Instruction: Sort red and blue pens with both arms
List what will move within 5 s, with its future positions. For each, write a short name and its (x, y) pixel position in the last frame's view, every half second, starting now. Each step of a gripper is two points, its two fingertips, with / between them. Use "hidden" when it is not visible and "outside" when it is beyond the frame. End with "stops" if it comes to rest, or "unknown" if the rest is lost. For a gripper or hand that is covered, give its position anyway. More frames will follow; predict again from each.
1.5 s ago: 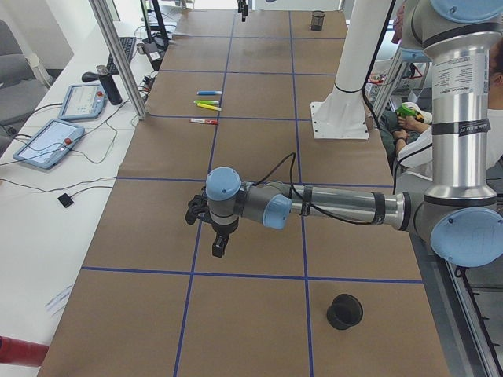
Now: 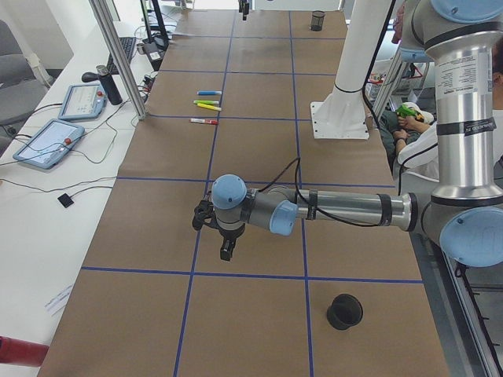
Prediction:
robot's left gripper: (229, 255)/(237, 231) (229, 250)/(237, 225) (228, 243)/(235, 218) (229, 242)/(236, 217) (230, 238)/(237, 213) (222, 209)/(231, 187) (216, 167)/(224, 149) (218, 141)/(224, 127) (213, 131)/(220, 119) (209, 127)/(215, 116) (209, 127)/(214, 118)
robot's right gripper: (246, 27)/(243, 20) (248, 28)/(245, 21) (249, 27)/(246, 21) (250, 28)/(247, 22) (252, 29)/(249, 24) (252, 29)/(249, 25) (253, 32)/(249, 28) (252, 34)/(248, 31) stops

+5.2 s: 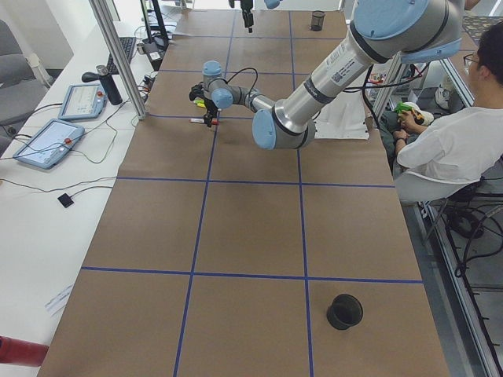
red and white marker pen: (204, 121) (204, 121) (203, 125) (203, 132) (202, 140) (202, 149) (204, 144) (205, 143) (206, 143) (210, 154) (214, 165)
blue marker pen: hidden hidden hidden hidden hidden hidden (209, 93) (209, 93) (209, 92) (209, 83) (209, 75)
robot's left gripper: (210, 127)/(215, 119) (211, 127)/(216, 120) (213, 125)/(214, 123) (211, 125)/(212, 122) (211, 147)/(212, 144) (214, 153)/(214, 150) (217, 147)/(217, 144) (217, 146)/(218, 143) (217, 146)/(218, 142) (217, 145)/(218, 142) (221, 152)/(222, 149)
robot's right gripper: (253, 38)/(249, 34) (253, 39)/(249, 36) (253, 40)/(249, 36) (245, 45)/(243, 41) (236, 68)/(235, 62) (224, 90)/(224, 83) (220, 98)/(220, 91) (220, 99)/(220, 94) (220, 100)/(220, 96) (219, 98)/(219, 96) (216, 85)/(216, 84)

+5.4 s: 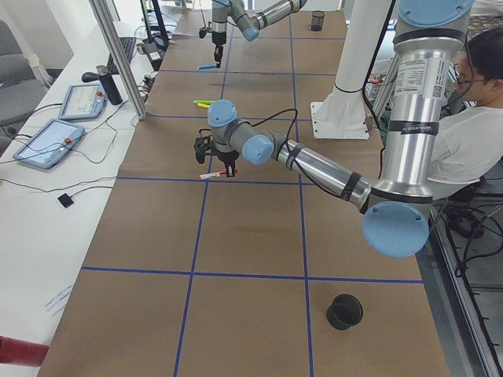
red and white marker pen: (218, 174) hidden hidden hidden hidden (334, 313) (352, 305) (362, 302) (362, 304) (359, 305) (353, 305)
blue marker pen: (208, 68) (215, 57) (222, 46) (228, 38) (234, 32) (239, 26) (241, 26) (241, 26) stops
robot's left gripper: (232, 175)/(231, 172) (254, 222)/(253, 218) (282, 274)/(280, 269) (305, 281)/(302, 276) (327, 300)/(324, 295) (353, 305)/(349, 299) (374, 295)/(370, 290) (378, 299)/(374, 294) (375, 299)/(370, 294) (374, 302)/(366, 294) (370, 320)/(347, 294)
robot's right gripper: (220, 72)/(221, 71) (222, 68)/(223, 67) (228, 52)/(229, 52) (244, 40)/(245, 39) (249, 30)/(250, 31) (250, 30)/(251, 30) stops

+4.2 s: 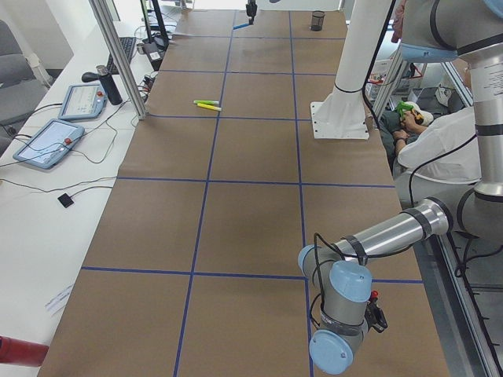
red and white marker pen: (362, 305) (356, 305) (350, 305) (344, 306) stops
blue marker pen: (242, 26) (244, 25) (245, 25) (247, 24) (247, 20) (253, 14) (267, 9) (286, 5) (300, 6) (309, 10) (319, 14)
robot's left gripper: (374, 299)/(369, 294) (375, 309)/(360, 293) (354, 323)/(334, 295) (312, 327)/(297, 296) (268, 324)/(261, 290) (234, 299)/(233, 265) (218, 279)/(219, 246) (207, 262)/(211, 230) (201, 255)/(206, 224) stops
robot's right gripper: (253, 30)/(254, 30) (253, 30)/(254, 30) (256, 29)/(257, 29) (257, 30)/(258, 30) (253, 31)/(254, 30) (260, 21)/(260, 20) (278, 14)/(278, 12) (298, 6)/(297, 5) outside (329, 0)/outside (331, 3)/(331, 3)

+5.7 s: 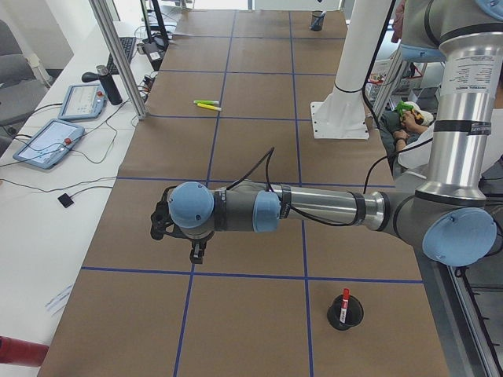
robot's left gripper: (200, 253)/(205, 222) (200, 254)/(206, 224) (199, 269)/(206, 238) (199, 275)/(207, 246) (200, 266)/(206, 238) (203, 255)/(208, 228) (206, 255)/(210, 228) (205, 254)/(210, 227) stops
robot's right gripper: (322, 9)/(322, 7) (297, 10)/(295, 8) (277, 12)/(274, 7) (264, 10)/(261, 5) (253, 12)/(251, 6) stops

